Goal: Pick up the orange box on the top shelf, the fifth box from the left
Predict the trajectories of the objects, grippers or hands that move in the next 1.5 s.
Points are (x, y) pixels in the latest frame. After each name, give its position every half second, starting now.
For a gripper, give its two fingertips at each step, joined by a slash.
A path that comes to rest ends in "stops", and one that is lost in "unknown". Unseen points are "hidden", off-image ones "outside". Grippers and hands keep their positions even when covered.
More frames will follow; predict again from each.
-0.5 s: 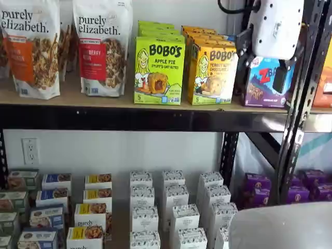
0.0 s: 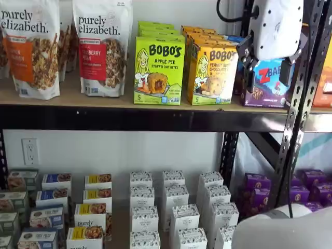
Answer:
white gripper with black fingers: (250, 91)/(285, 85) (247, 90)/(283, 85) (241, 85)/(276, 82) (235, 79)/(268, 77)

